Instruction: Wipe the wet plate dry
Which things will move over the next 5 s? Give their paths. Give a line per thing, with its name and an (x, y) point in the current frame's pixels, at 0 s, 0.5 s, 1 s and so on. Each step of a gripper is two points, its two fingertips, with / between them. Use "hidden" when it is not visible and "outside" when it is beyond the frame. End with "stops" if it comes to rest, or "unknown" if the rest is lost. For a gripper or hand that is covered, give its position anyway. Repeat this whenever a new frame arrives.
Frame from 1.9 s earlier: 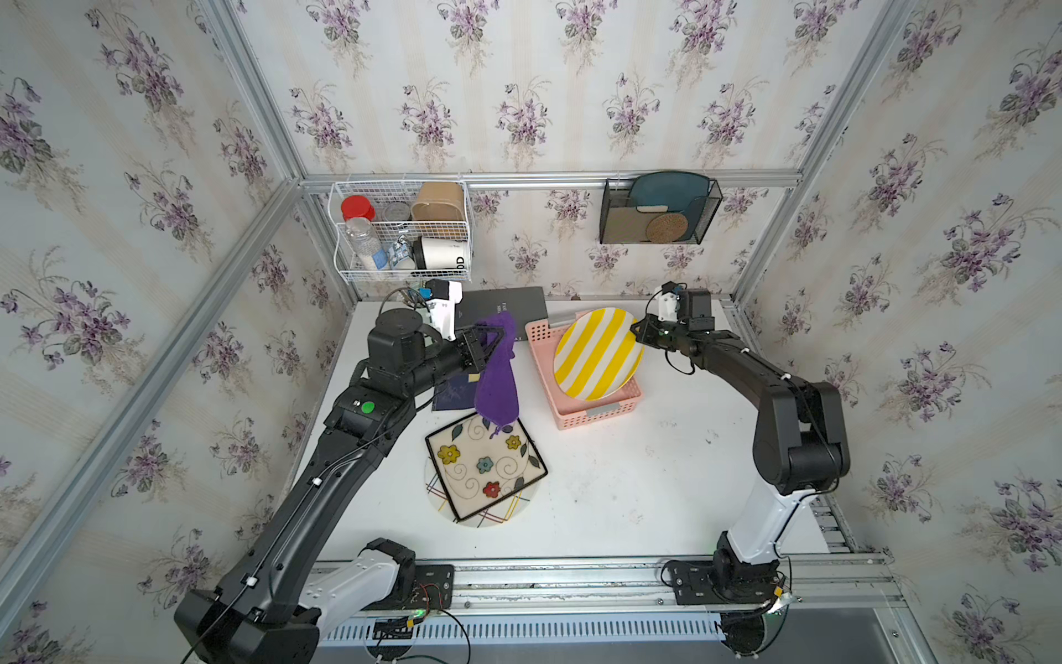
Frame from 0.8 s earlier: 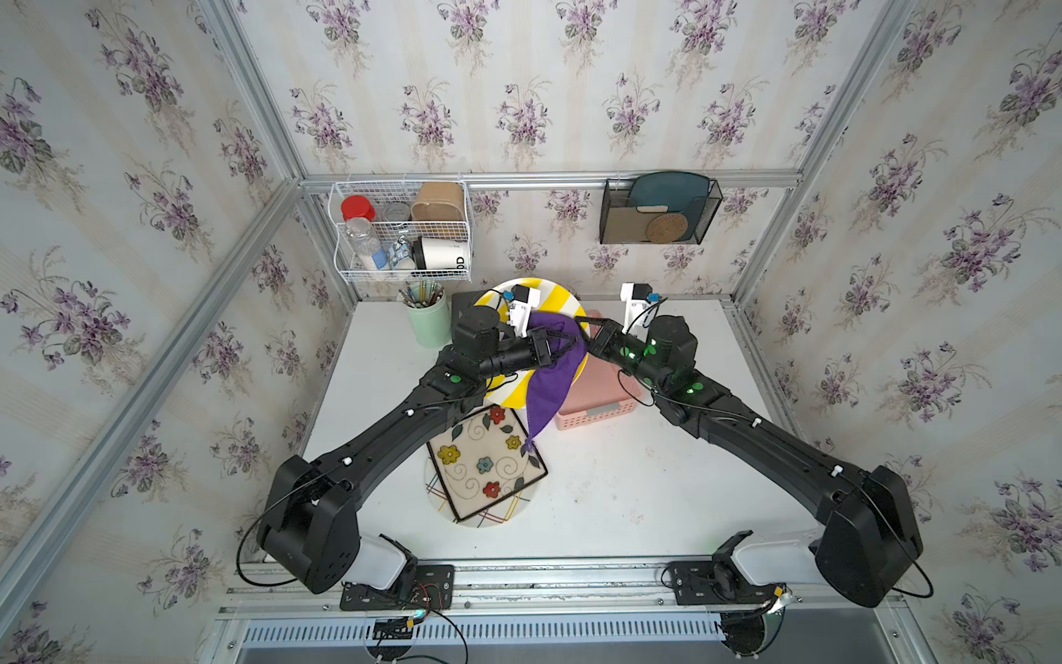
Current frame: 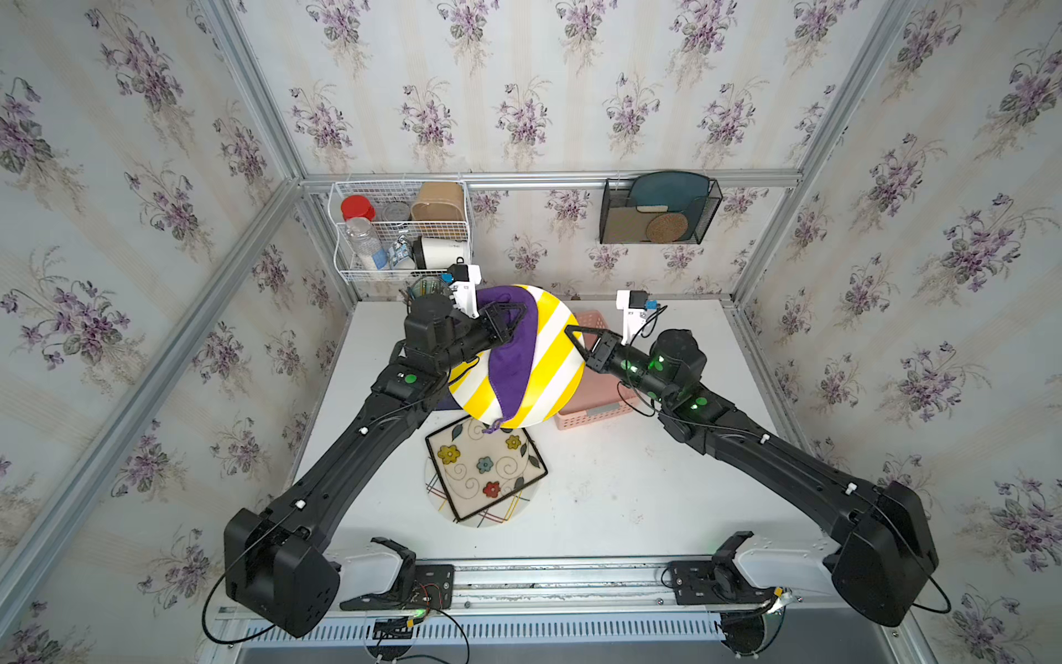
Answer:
yellow and white striped plate: (516, 357) (536, 349) (554, 339) (596, 303) (599, 288) (602, 264) (627, 226) (633, 233) (606, 281) (568, 316) (570, 313)
purple cloth: (509, 350) (520, 361) (532, 371) (518, 357) hidden hidden (593, 313) (592, 325) (549, 337) (529, 344) (545, 348)
robot's left gripper: (524, 308)/(525, 307) (513, 320)/(515, 320) (520, 321)/(522, 321) (513, 315)/(515, 314) (530, 263)/(530, 262) (594, 254)/(593, 253) (582, 228)/(581, 227) (601, 303)/(600, 303) (559, 282)/(561, 282) (555, 296)/(558, 297) (557, 297)/(559, 297)
robot's right gripper: (566, 328)/(568, 329) (589, 316)/(591, 316) (576, 327)/(577, 327) (679, 279)/(679, 279) (670, 284)/(670, 284) (660, 241)/(658, 241) (658, 269)/(656, 270) (730, 220)/(728, 220) (673, 272)/(673, 272) (598, 313)/(599, 313) (583, 325)/(584, 325)

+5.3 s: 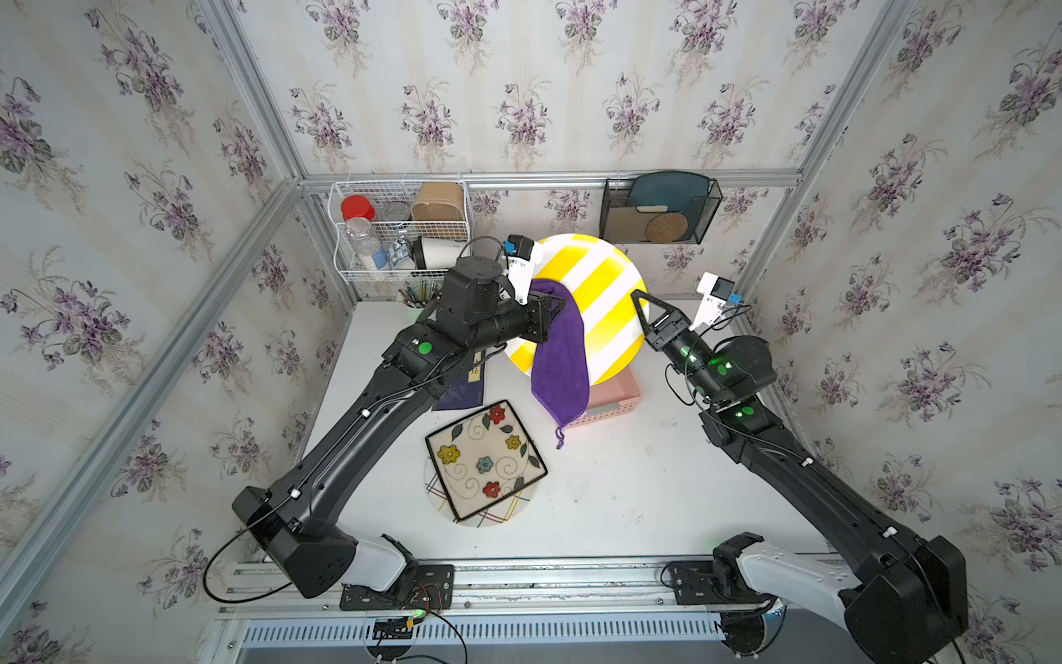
yellow and white striped plate: (574, 310) (571, 313) (567, 320) (560, 330) (556, 334) (563, 331) (597, 304) (591, 309) (613, 268) (624, 240) (613, 252)
purple cloth: (558, 352) (584, 366) (581, 371) (530, 356) (546, 352) (558, 363) (509, 341) (534, 294) (560, 301) (588, 307) (598, 304)
robot's left gripper: (562, 300)/(564, 301) (581, 320)/(583, 321) (585, 332)/(587, 332) (543, 298)/(544, 298) (561, 303)/(562, 303) (570, 332)/(571, 332) (498, 306)/(499, 305) (533, 251)/(532, 250) (597, 256)/(595, 255) (576, 228)/(575, 227) (619, 247)/(617, 246)
robot's right gripper: (632, 294)/(633, 294) (634, 292)/(635, 293) (636, 295)/(637, 296) (589, 328)/(590, 328) (593, 324)/(594, 324) (630, 298)/(631, 299) (676, 286)/(676, 287) (654, 290)/(652, 290) (657, 236)/(655, 236) (675, 259)/(673, 259) (693, 218)/(691, 217)

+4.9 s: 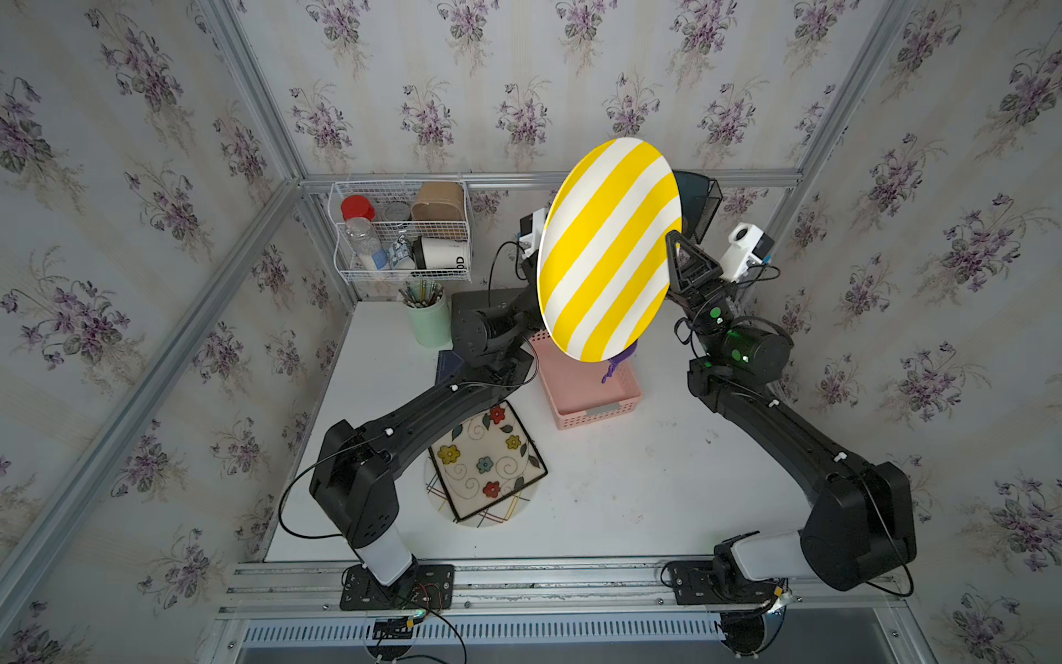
yellow and white striped plate: (609, 249) (622, 261) (623, 247) (640, 235) (604, 297) (534, 407) (498, 445) (491, 455) stops
purple cloth: (611, 312) (564, 282) (595, 333) (544, 340) (491, 360) (476, 363) (478, 367) (480, 368) (491, 364) (503, 359) (512, 356)
robot's left gripper: (614, 240)/(612, 240) (570, 230)/(568, 230) (632, 286)/(631, 285) (558, 308)/(557, 307) (497, 322)/(498, 322) (485, 323)/(487, 323) (486, 326)/(488, 326) (486, 330)/(488, 330) (486, 333)/(488, 333) (496, 321)/(497, 321) (522, 317)/(524, 316)
robot's right gripper: (669, 233)/(667, 232) (681, 258)/(680, 258) (691, 222)/(689, 222) (720, 223)/(719, 223) (665, 278)/(666, 279) (576, 370)/(577, 370) (530, 397)/(532, 396) (524, 409)/(526, 409) (521, 409)/(541, 403) (545, 382)/(575, 376) (602, 361)/(634, 367)

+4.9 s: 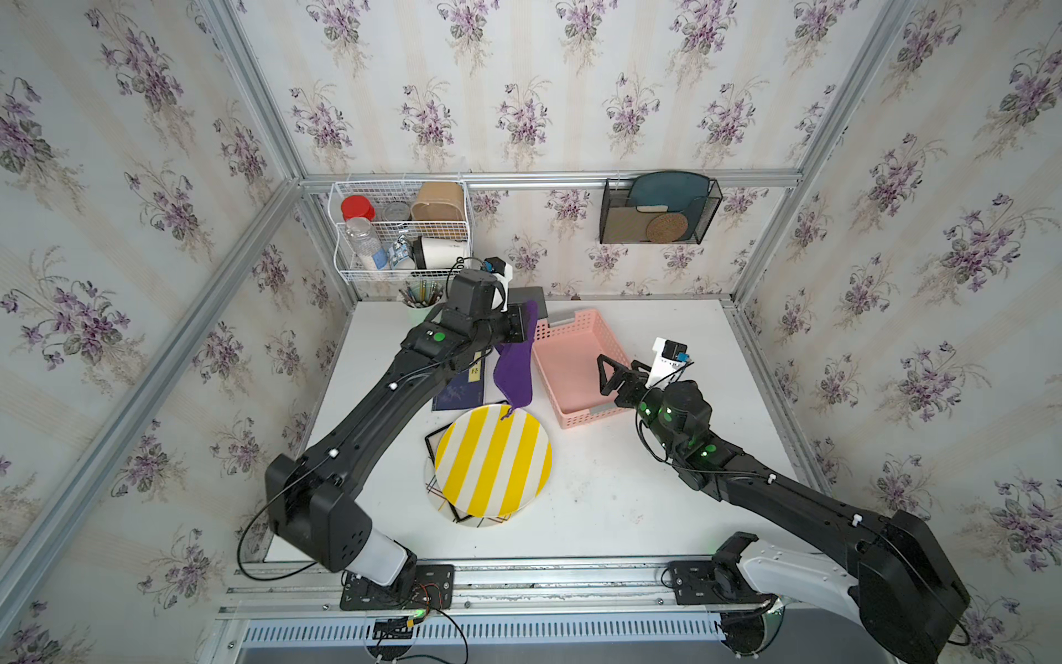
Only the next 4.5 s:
purple cloth: (514, 355) (505, 361) (509, 366) (505, 369) stops
robot's left gripper: (526, 315)/(528, 315) (525, 324)/(528, 323) (513, 324)/(543, 319) (504, 334)/(541, 329) (492, 349)/(531, 349) (456, 358)/(498, 360) (419, 388)/(461, 395) (409, 379)/(451, 383) (388, 393)/(429, 389) (392, 387)/(432, 383)
robot's right gripper: (601, 357)/(634, 363) (601, 366)/(633, 372) (617, 352)/(648, 359) (629, 345)/(659, 354) (607, 346)/(635, 352) (646, 350)/(680, 362) (698, 385)/(739, 404) (691, 384)/(732, 395) (688, 379)/(729, 388) (680, 376)/(721, 381)

